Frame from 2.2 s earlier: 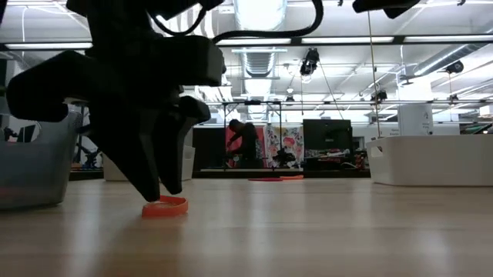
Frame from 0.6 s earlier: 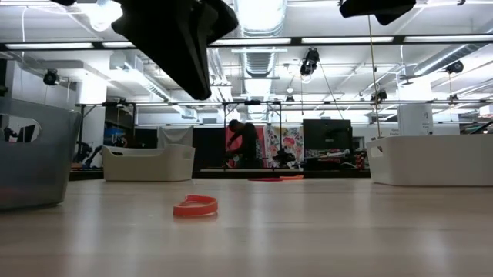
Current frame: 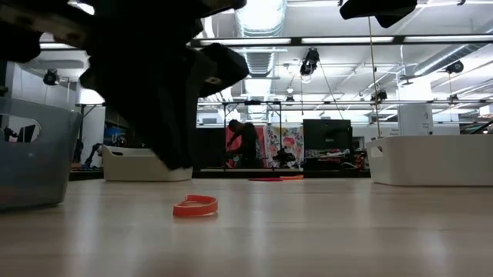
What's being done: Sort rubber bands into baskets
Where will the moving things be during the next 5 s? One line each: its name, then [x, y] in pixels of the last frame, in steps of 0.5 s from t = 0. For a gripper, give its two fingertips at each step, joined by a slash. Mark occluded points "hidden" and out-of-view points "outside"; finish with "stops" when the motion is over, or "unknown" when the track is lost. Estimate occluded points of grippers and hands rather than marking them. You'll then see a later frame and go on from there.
orange rubber band: [196, 205] [196, 205] [197, 195] [193, 170] [122, 90] [6, 54] hidden hidden hidden hidden hidden
robot's left gripper: [184, 164]/[181, 164] [194, 205]/[171, 213] [180, 226]/[179, 227] [193, 166]/[193, 166] [130, 46]/[130, 46] outside outside outside outside [138, 58]/[125, 54] [200, 67]/[199, 67]
robot's right gripper: outside/[348, 9] outside/[347, 9] outside/[347, 8] outside/[348, 9] outside/[347, 9] [329, 5]/[321, 18] [306, 31]/[303, 39] [306, 30]/[303, 39] [299, 39]/[298, 47] [273, 68]/[280, 73] [271, 104]/[279, 106]

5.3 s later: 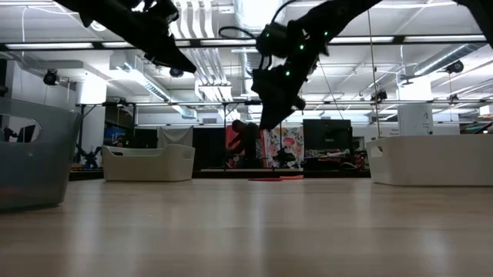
dark red rubber band: [266, 179] [266, 179] [266, 179] [268, 179] [276, 149] [324, 105] [380, 98] [438, 120] hidden hidden hidden
robot's left gripper: [194, 72]/[195, 71] [199, 64]/[200, 65] [199, 69]/[200, 71] [204, 81]/[205, 83] [204, 81]/[205, 82] [204, 81]/[205, 82] [204, 81]/[205, 83] [203, 84]/[204, 85] [203, 84]/[204, 85] [202, 86]/[203, 87] [208, 83]/[208, 84]
robot's right gripper: [265, 126]/[270, 126] [257, 159]/[263, 159] [256, 178]/[264, 176] [260, 180]/[262, 180] [266, 152]/[266, 152] [309, 93]/[309, 93] [378, 86]/[378, 86] [428, 116]/[428, 116] [431, 147]/[431, 147] [409, 148]/[413, 146] [317, 108]/[325, 108]

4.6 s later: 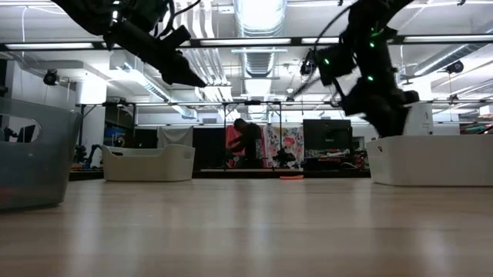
orange rubber band: [291, 177] [291, 177] [291, 177] [291, 177] [292, 177] [285, 175] [270, 154] [259, 126] [249, 100] [238, 78] [232, 76]
robot's left gripper: [204, 85]/[205, 87] [207, 84]/[207, 85] [205, 85]/[205, 85] [201, 76]/[201, 76] [200, 78]/[200, 78] [199, 79]/[200, 79] [200, 79]/[199, 78] [210, 65]/[208, 63] [217, 72]/[211, 66] [236, 68]/[226, 55] [240, 73]/[234, 66]
robot's right gripper: [395, 145]/[401, 142] [310, 102]/[317, 103] [275, 140]/[282, 140] [279, 170]/[286, 169] [283, 176]/[288, 175] [280, 183]/[280, 183] [261, 143]/[261, 143] [256, 101]/[256, 101] [247, 77]/[246, 77] [241, 51]/[241, 51] [235, 47]/[235, 47]

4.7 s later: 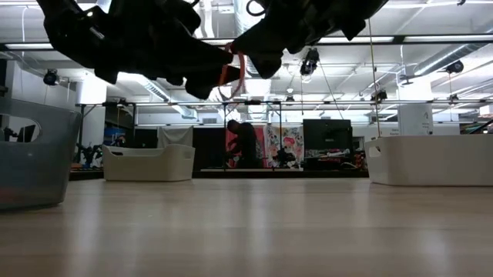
orange rubber band: [232, 72] [233, 78] [211, 75] [163, 77] [72, 65] hidden hidden hidden hidden hidden hidden
robot's left gripper: [242, 73]/[232, 60] [235, 76]/[235, 75] [230, 78]/[230, 78] [180, 81]/[180, 81] [55, 69]/[55, 69] outside outside [106, 22]/[92, 15] [124, 2]/outside [108, 19]/[101, 15] [115, 46]/[110, 44]
robot's right gripper: [238, 46]/[238, 46] [237, 53]/[237, 53] [234, 64]/[235, 71] [258, 70]/[259, 82] [282, 69]/[281, 81] [283, 74]/[282, 85] [283, 74]/[282, 86] [300, 20]/[292, 37] outside/[331, 11] [391, 5]/[370, 21] [420, 15]/[398, 29]

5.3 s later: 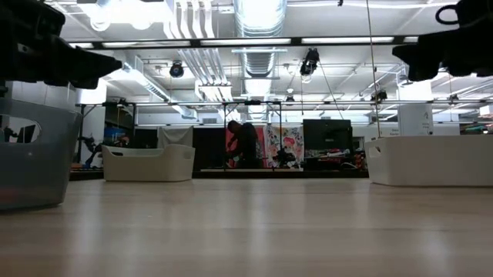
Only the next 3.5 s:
robot's left gripper: [119, 66]/[115, 64] [121, 73]/[116, 71] [121, 77]/[117, 76] [122, 81]/[117, 80] stops
robot's right gripper: [415, 50]/[394, 58] [421, 43]/[403, 52] stops

